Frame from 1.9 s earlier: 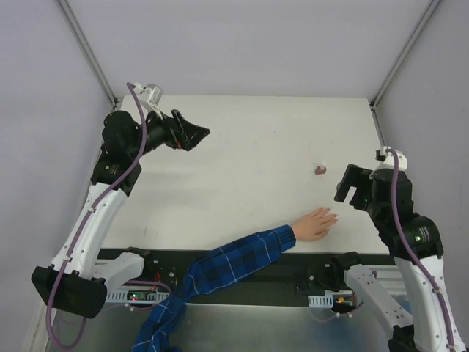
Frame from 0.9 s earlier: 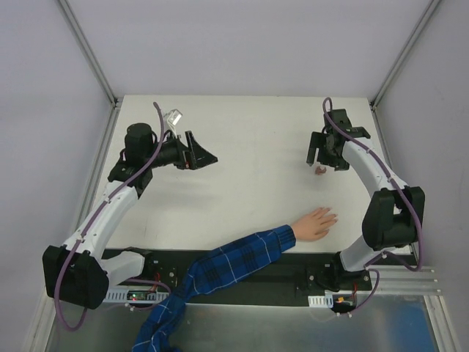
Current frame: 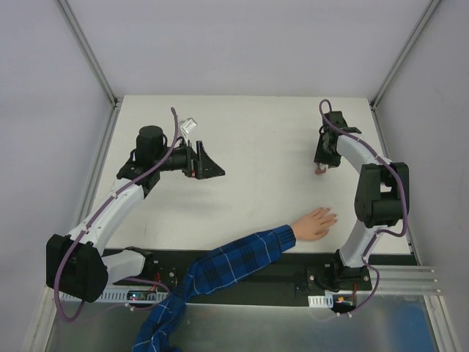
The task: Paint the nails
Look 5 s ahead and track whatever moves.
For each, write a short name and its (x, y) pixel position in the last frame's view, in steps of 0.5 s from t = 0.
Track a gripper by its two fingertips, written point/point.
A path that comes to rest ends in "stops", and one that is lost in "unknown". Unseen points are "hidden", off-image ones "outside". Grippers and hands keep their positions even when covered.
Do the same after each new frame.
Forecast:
pink nail polish bottle: (320, 170) (321, 171) (298, 173) (273, 192) (273, 193) (273, 192) (271, 191) (271, 190) hidden hidden (262, 180)
white brush cap: (323, 165) (323, 166) (302, 168) (279, 188) (279, 189) (280, 189) (277, 188) (277, 188) hidden hidden (265, 173)
robot's left gripper: (215, 167)/(225, 170) (215, 168)/(225, 171) (235, 174)/(244, 181) (263, 178)/(269, 196) (275, 187)/(277, 199) (278, 190)/(279, 197) (278, 188)/(280, 195) (279, 189)/(280, 193) (279, 181)/(281, 184) (278, 184)/(279, 187) (271, 195)/(270, 198)
robot's right gripper: (320, 164)/(328, 166) (323, 164)/(324, 164) (302, 165)/(304, 165) (277, 183)/(279, 183) (278, 186)/(281, 186) (278, 185)/(280, 185) (275, 186)/(277, 186) (270, 185)/(282, 186) (270, 174)/(283, 175) (270, 174)/(271, 174) (258, 184)/(268, 176)

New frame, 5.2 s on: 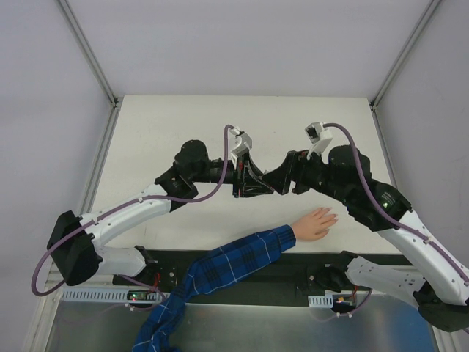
pink nail polish bottle: (262, 180) hidden hidden (261, 187) (259, 170) hidden (262, 188) (262, 189) (261, 174) (261, 188) (259, 197)
white brush cap: (265, 173) hidden hidden (264, 178) (262, 163) hidden hidden hidden (263, 164) hidden (263, 187)
robot's left gripper: (273, 183)/(274, 187) (270, 173)/(272, 177) (271, 185)/(272, 188) (272, 192)/(271, 196) (268, 171)/(269, 175) (269, 174)/(270, 177) (271, 193)/(271, 196) (272, 190)/(272, 194) (270, 175)/(271, 179) (271, 194)/(270, 197) (271, 204)/(269, 208)
robot's right gripper: (264, 176)/(279, 172) (262, 166)/(276, 166) (260, 174)/(262, 174) (260, 183)/(273, 175) (265, 165)/(279, 163) (257, 163)/(267, 162) (258, 180)/(259, 179) (260, 181)/(277, 173) (261, 164)/(276, 163) (258, 179)/(259, 179) (254, 196)/(264, 179)

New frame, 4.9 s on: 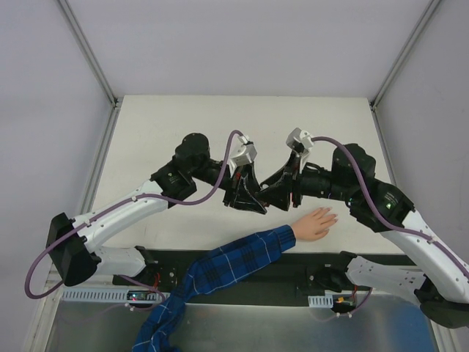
pink nail polish bottle: (259, 201) (262, 183) hidden hidden hidden (256, 171) hidden (256, 196) (256, 189) (258, 188) (255, 204)
white brush cap: (263, 190) (263, 176) hidden hidden hidden (258, 163) hidden (258, 186) (259, 181) (259, 174) hidden
robot's left gripper: (270, 206)/(268, 210) (270, 186)/(270, 190) (267, 177)/(269, 181) (266, 188)/(266, 192) (268, 196)/(267, 201) (264, 172)/(266, 176) (263, 170)/(265, 174) (264, 205)/(262, 209) (267, 194)/(266, 199) (267, 183)/(268, 187) (263, 213)/(261, 217)
robot's right gripper: (255, 195)/(260, 185) (267, 169)/(282, 164) (255, 165)/(270, 162) (252, 170)/(253, 170) (247, 198)/(253, 179) (261, 164)/(275, 161) (251, 160)/(259, 158) (250, 192)/(250, 190) (256, 184)/(271, 173) (253, 169)/(264, 165) (250, 197)/(251, 194)

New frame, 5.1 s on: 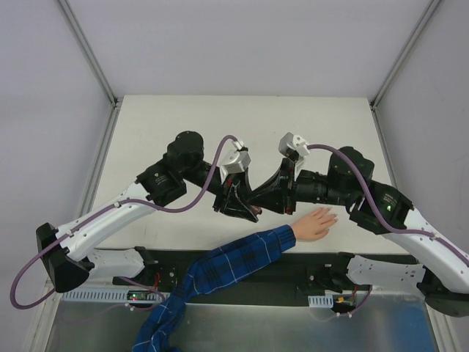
pink nail polish bottle: (254, 209) (257, 189) (257, 184) (257, 186) (259, 188) (257, 212) (258, 198) (258, 176) (257, 182) (257, 199) (258, 178)
white brush cap: hidden (259, 183) hidden hidden hidden (262, 202) (265, 191) (263, 167) hidden hidden (261, 173)
robot's left gripper: (262, 214)/(260, 219) (265, 194)/(265, 198) (266, 188)/(266, 192) (266, 188)/(267, 192) (268, 192)/(268, 196) (263, 219)/(261, 223) (268, 200)/(268, 204) (266, 178)/(267, 182) (265, 179)/(266, 183) (263, 212)/(261, 216) (266, 181)/(267, 185)
robot's right gripper: (248, 198)/(249, 195) (262, 176)/(275, 168) (256, 173)/(267, 168) (255, 176)/(261, 173) (258, 179)/(260, 178) (254, 206)/(255, 204) (264, 188)/(281, 169) (258, 170)/(273, 164) (255, 167)/(260, 166) (251, 200)/(253, 195) (260, 176)/(280, 165)

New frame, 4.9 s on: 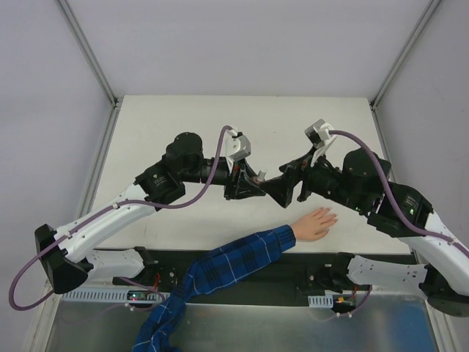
pink nail polish bottle: (258, 180) (257, 174) (257, 193) (258, 202) (257, 195) (257, 191) stops
white brush cap: (262, 175) (260, 164) hidden hidden hidden hidden (264, 180) (264, 180) hidden hidden hidden
robot's left gripper: (266, 186)/(267, 190) (264, 175)/(266, 178) (265, 207)/(264, 211) (266, 207)/(265, 210) (266, 200)/(265, 204) stops
robot's right gripper: (259, 183)/(278, 168) (258, 162)/(272, 159) (252, 191)/(254, 189) (249, 191)/(252, 185) (249, 188)/(260, 177) (254, 184)/(265, 175) (259, 182)/(265, 177) (257, 183)/(262, 178) (257, 181)/(259, 179) (260, 179)/(262, 177) (261, 178)/(264, 177)

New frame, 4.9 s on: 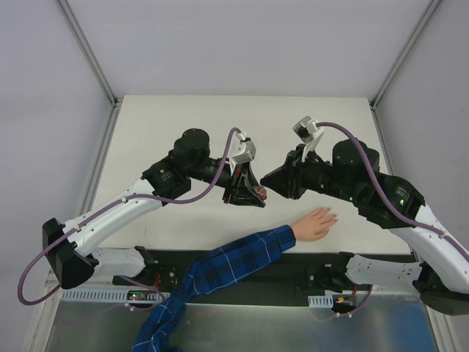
pink nail polish bottle: (259, 192) (259, 192) (260, 193) (257, 190) (247, 159) (250, 127) (263, 115) (268, 112) (266, 110) stops
white brush cap: hidden (266, 183) (270, 181) (285, 176) (315, 190) (328, 201) stops
robot's left gripper: (267, 198)/(267, 202) (267, 199)/(266, 203) (268, 200)/(267, 204) (264, 197)/(264, 201) (254, 157)/(256, 161) (253, 129)/(256, 132) (268, 120)/(271, 122) (272, 117)/(274, 120) stops
robot's right gripper: (261, 179)/(263, 177) (264, 178)/(266, 176) (267, 176)/(269, 175) (281, 170)/(284, 168) (320, 181)/(323, 181) (330, 196)/(332, 197) (327, 195)/(330, 196) stops

